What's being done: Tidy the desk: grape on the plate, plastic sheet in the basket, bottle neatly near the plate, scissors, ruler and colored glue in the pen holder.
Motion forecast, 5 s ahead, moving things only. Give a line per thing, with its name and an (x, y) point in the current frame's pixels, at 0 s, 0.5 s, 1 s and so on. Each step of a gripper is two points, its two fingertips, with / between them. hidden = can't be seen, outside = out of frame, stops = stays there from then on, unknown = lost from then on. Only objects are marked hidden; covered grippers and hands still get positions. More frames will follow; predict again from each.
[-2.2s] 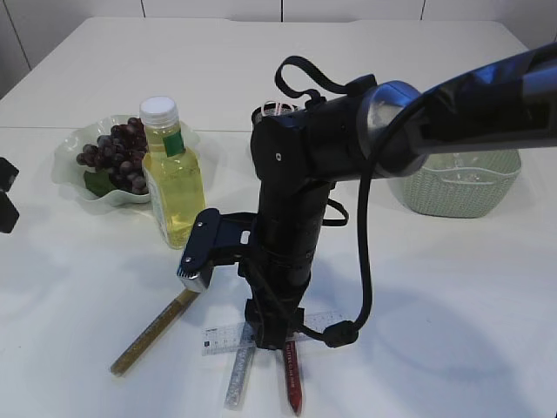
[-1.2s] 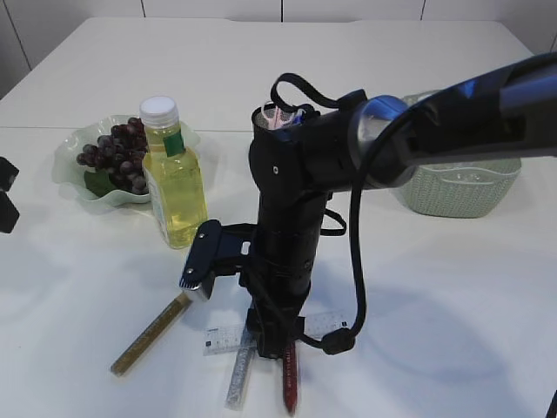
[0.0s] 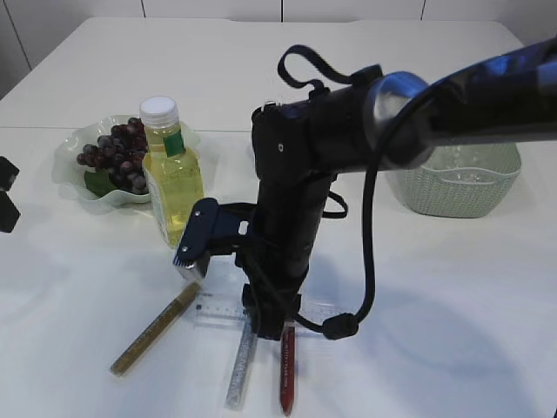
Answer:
clear plastic ruler: (268, 312) (266, 236) (273, 133) (270, 56) (263, 46) (260, 69) (262, 78) (267, 129) stops
robot's left gripper: outside/(9, 223) outside/(9, 225) outside/(2, 241) outside outside outside outside outside outside stops
robot's right gripper: (263, 331)/(264, 306) (256, 251)/(264, 232) (269, 118)/(280, 106) (259, 71)/(271, 61) (250, 46)/(263, 36) (251, 70)/(263, 63) (252, 68)/(264, 63) (250, 69)/(266, 63) (263, 63)/(281, 61) (301, 98)/(325, 95) (316, 205)/(347, 195)

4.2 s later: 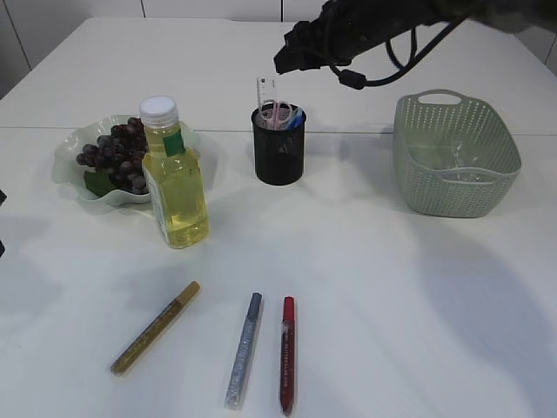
red glitter glue pen: (288, 355) (288, 355) (288, 355) (288, 355) (288, 355) (288, 355) (288, 355) (288, 355) (289, 355) (283, 345) (286, 279)
robot's left gripper: outside outside outside/(1, 255) outside/(10, 248) outside/(12, 242) stops
robot's right gripper: (279, 67)/(299, 65) (313, 136)/(340, 130) (307, 255)/(342, 245) (276, 307)/(316, 305) (272, 320)/(308, 323) (267, 321)/(302, 322) (272, 314)/(306, 313) (275, 324)/(308, 323) (280, 325)/(304, 323) (279, 324)/(290, 323) (272, 259)/(283, 258)

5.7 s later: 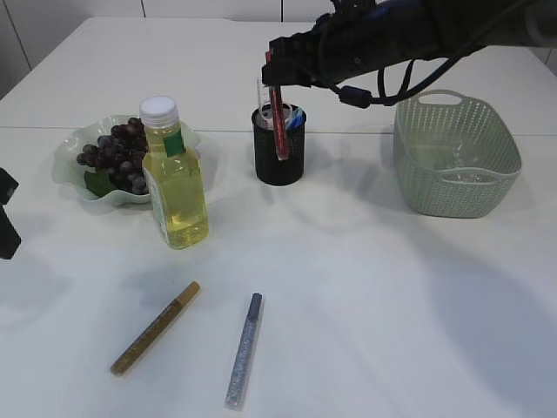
red glitter glue pen: (277, 105) (277, 69) (275, 108) (274, 139) hidden hidden hidden (274, 139) hidden (274, 139) (274, 139)
robot's left gripper: outside/(10, 249) outside/(9, 251) outside/(12, 246) outside/(13, 243) outside/(13, 243) outside/(17, 235) outside/(18, 232) outside/(18, 231) outside/(19, 228) stops
robot's right gripper: (270, 81)/(277, 81) (272, 35)/(279, 36) (270, 63)/(277, 61) (260, 65)/(279, 61) (291, 43)/(315, 43) (304, 102)/(338, 99) (274, 252)/(311, 243) (248, 294)/(286, 299) (228, 315)/(265, 324) (235, 322)/(271, 330) (243, 323)/(278, 331)

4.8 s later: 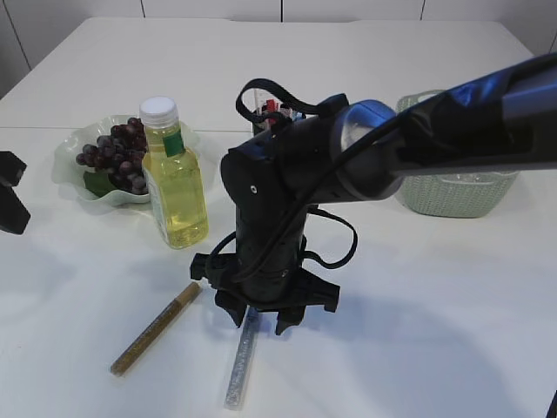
silver glitter glue pen: (244, 351) (244, 351) (242, 351) (241, 351) (241, 351) (242, 342) (235, 273) (258, 165) (279, 61) (275, 74) (271, 86)
robot's left gripper: outside/(21, 225) outside/(22, 222) (0, 222)/(22, 221) (0, 222)/(22, 221) (0, 222)/(22, 221) (0, 222)/(22, 221) (0, 222)/(22, 221) outside/(20, 228) outside/(19, 233) outside/(17, 239) outside/(16, 240)
robot's right gripper: (241, 319)/(277, 327) (239, 326)/(275, 332) (225, 331)/(261, 337) (233, 333)/(254, 336) (234, 334)/(255, 337) (244, 338)/(253, 339) (229, 258)/(239, 257) (249, 164)/(257, 165) (273, 49)/(279, 50) (262, 40)/(267, 38) (266, 71)/(272, 67)

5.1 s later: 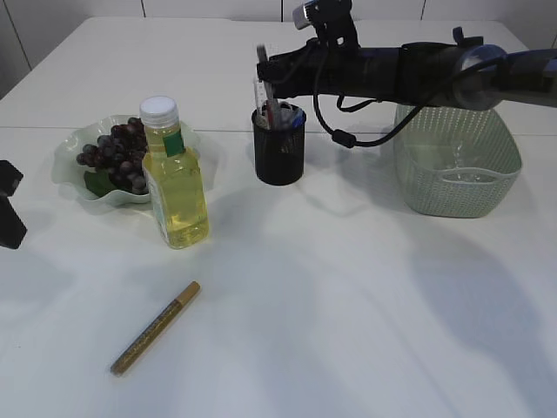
silver glitter glue pen: (270, 98) (274, 143) stops
robot's left gripper: outside/(17, 240) outside/(17, 239) outside/(17, 239) (14, 243)/(36, 244) (87, 241)/(114, 251) (107, 300)/(137, 315) (118, 322)/(146, 338) (125, 323)/(152, 338) (131, 325)/(159, 339) (133, 332)/(160, 346) (141, 337)/(152, 343)
robot's right gripper: (261, 72)/(272, 65) (266, 60)/(289, 57) (350, 52)/(378, 50) (418, 131)/(451, 125) (465, 209)/(500, 200) (461, 208)/(496, 199) stops

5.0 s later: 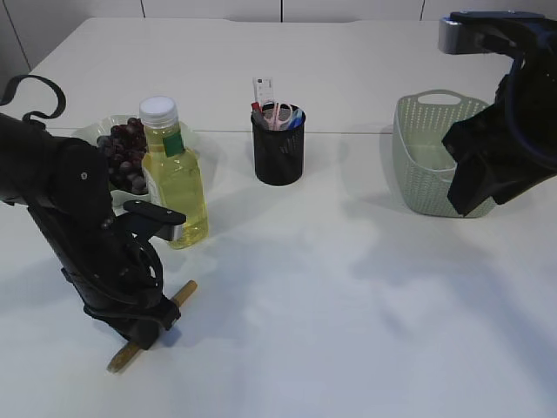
gold glitter glue pen: (152, 327) (153, 325) (155, 287) (167, 237) (202, 158) (224, 130) (244, 105) stops
robot's left gripper: (141, 337)/(152, 343) (144, 339)/(152, 343) (149, 313)/(158, 317) (153, 249)/(162, 252) (201, 180)/(210, 179) (239, 135)/(248, 130) (246, 130)/(254, 125) stops
robot's right gripper: (458, 205)/(492, 197) (458, 205)/(492, 197) (458, 205)/(492, 197) (419, 192)/(452, 188) (321, 118)/(349, 129) (275, 25)/(301, 47) (221, 35)/(254, 61) (195, 66)/(224, 86) (205, 65)/(234, 81) (211, 58)/(241, 72) (227, 75)/(238, 79)

